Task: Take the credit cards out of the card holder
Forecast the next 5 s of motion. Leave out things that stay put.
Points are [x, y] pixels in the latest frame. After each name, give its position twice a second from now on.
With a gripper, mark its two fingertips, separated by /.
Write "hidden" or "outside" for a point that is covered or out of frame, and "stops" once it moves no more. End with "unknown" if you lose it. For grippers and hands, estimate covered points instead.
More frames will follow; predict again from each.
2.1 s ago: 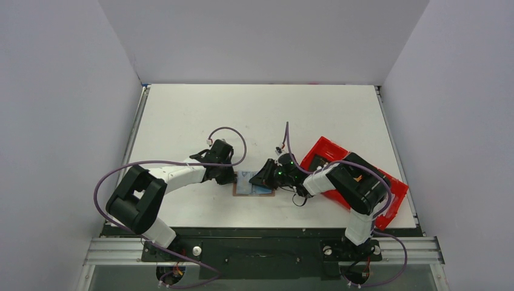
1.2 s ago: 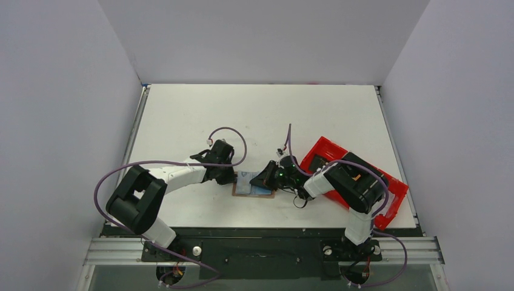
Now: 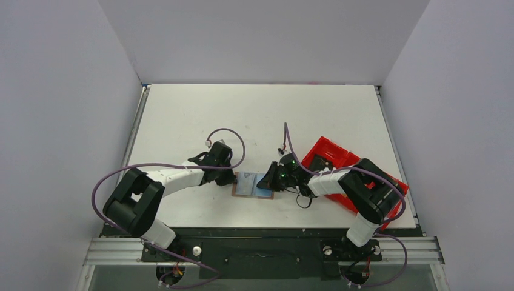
silver credit card: [246, 184] [245, 186] [246, 186] [246, 185] [247, 184] [248, 183] [251, 183] [257, 183] [264, 183] [269, 178] [265, 167]
robot's left gripper: [236, 181]/[236, 181] [232, 187]/[232, 187] [235, 183]/[236, 182] [237, 182]/[238, 182] [238, 181]/[239, 181] [239, 180]/[239, 180] [239, 180]/[239, 180] [239, 179]/[239, 179] [239, 179]/[239, 179] [235, 175]/[240, 174] [242, 159]/[248, 157]
robot's right gripper: [255, 187]/[255, 187] [254, 187]/[254, 187] [253, 186]/[253, 186] [252, 185]/[253, 186] [250, 184]/[250, 184] [252, 182]/[252, 182] [257, 183]/[257, 183] [263, 183]/[263, 183] [267, 182]/[267, 182] [269, 179]/[269, 179] [269, 164]/[269, 164]

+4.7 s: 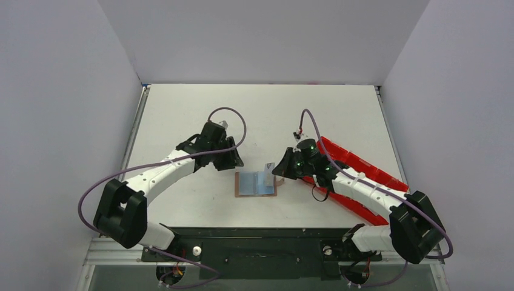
silver credit card: [270, 174] [260, 161] [258, 160] [262, 159] [270, 158] hidden hidden hidden [375, 202] stops
robot's left gripper: [236, 166]/[243, 164] [250, 158]/[255, 155] [258, 153]/[258, 153] [260, 149]/[260, 149] [256, 154]/[259, 151] [237, 157]/[245, 154] [234, 157]/[243, 155] [236, 159]/[245, 157] stops
robot's right gripper: [270, 173]/[270, 173] [264, 161]/[264, 161] [263, 162]/[264, 162] [258, 161]/[259, 162] [263, 163]/[263, 163] [307, 162]/[307, 162] [363, 181]/[363, 181] [385, 199]/[385, 199] [380, 200]/[380, 200] [375, 190]/[382, 199] [349, 159]/[368, 175]

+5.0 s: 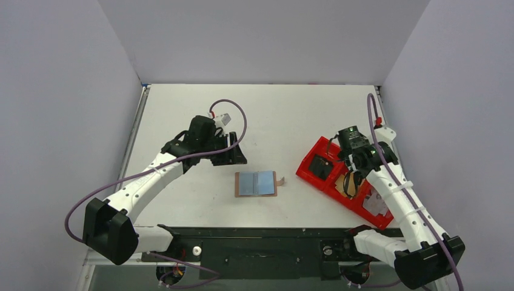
robot's left gripper: [236, 162]/[246, 161] [223, 162]/[234, 160] [215, 172]/[226, 169] [209, 173]/[220, 170] [208, 176]/[219, 173] [210, 177]/[220, 174] [216, 179]/[226, 176] [231, 183]/[237, 181] [237, 185]/[240, 184] [239, 184]/[241, 184] [244, 184]/[244, 184]
robot's right gripper: [347, 159]/[366, 174] [289, 150]/[310, 158] [255, 167]/[275, 170] [244, 175]/[260, 176] [241, 180]/[255, 180] [240, 184]/[250, 184] [244, 184]/[245, 184] stops

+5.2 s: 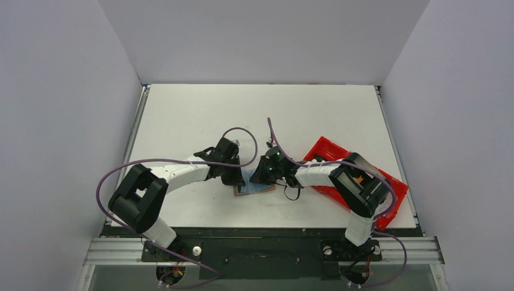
brown card holder with blue sleeves: [254, 182] [255, 182] [257, 183] [256, 183] [253, 183] [247, 183] [244, 183] stops
robot's left gripper: [245, 184]/[245, 184] [245, 183]/[245, 183] [247, 182]/[247, 182] [247, 182]/[247, 182] [248, 182]/[248, 182] [253, 183]/[253, 183] [256, 182]/[256, 182] [261, 180]/[261, 180] [243, 162]/[244, 161] [212, 181]/[213, 180] [211, 182]/[212, 181]
robot's right gripper: [247, 182]/[247, 182] [245, 183]/[250, 184] [257, 179]/[264, 180] [271, 186]/[274, 186] [268, 183]/[268, 183] [262, 180]/[262, 180] [260, 182]/[261, 182] [262, 177]/[263, 177] [259, 178]/[265, 178] [224, 182]/[238, 180] [225, 185]/[238, 182]

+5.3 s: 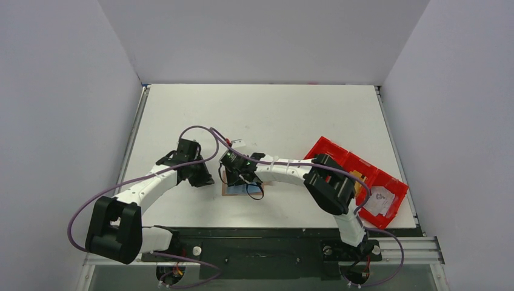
robot's left gripper: [212, 182]/[213, 182] [218, 185]/[219, 184] [226, 185]/[226, 185] [228, 185]/[228, 185] [229, 184]/[229, 184] [232, 181]/[232, 181] [241, 182]/[241, 182] [251, 183]/[252, 183] [255, 181]/[260, 180] [256, 181]/[259, 180] [251, 172]/[253, 172]
robot's right gripper: [229, 184]/[236, 183] [234, 181]/[234, 181] [234, 181]/[234, 181] [234, 181]/[234, 181] [233, 182]/[239, 181] [246, 173]/[256, 173] [265, 182]/[268, 182] [259, 180]/[260, 180] [262, 176]/[266, 176] [266, 169]/[270, 170] [262, 168]/[266, 168]

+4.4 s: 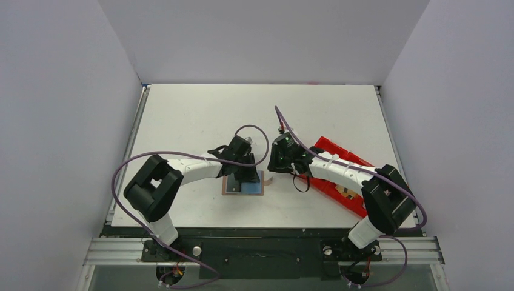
robot's left gripper: [257, 181]/[259, 180] [252, 173]/[254, 173] [233, 174]/[234, 174] [226, 181]/[228, 180] [228, 182]/[228, 182] [230, 182]/[230, 182] [235, 180]/[235, 180] [236, 181]/[236, 181] [231, 183]/[231, 183] [227, 184]/[227, 184] [224, 186]/[224, 186]
robot's right gripper: [265, 169]/[269, 170] [264, 169]/[268, 169] [244, 174]/[248, 174] [236, 181]/[239, 182] [235, 181]/[238, 181] [236, 179]/[240, 180] [243, 178]/[246, 179] [246, 178]/[246, 178] [248, 178]/[248, 178] [250, 178]/[250, 178] [237, 186]/[237, 186]

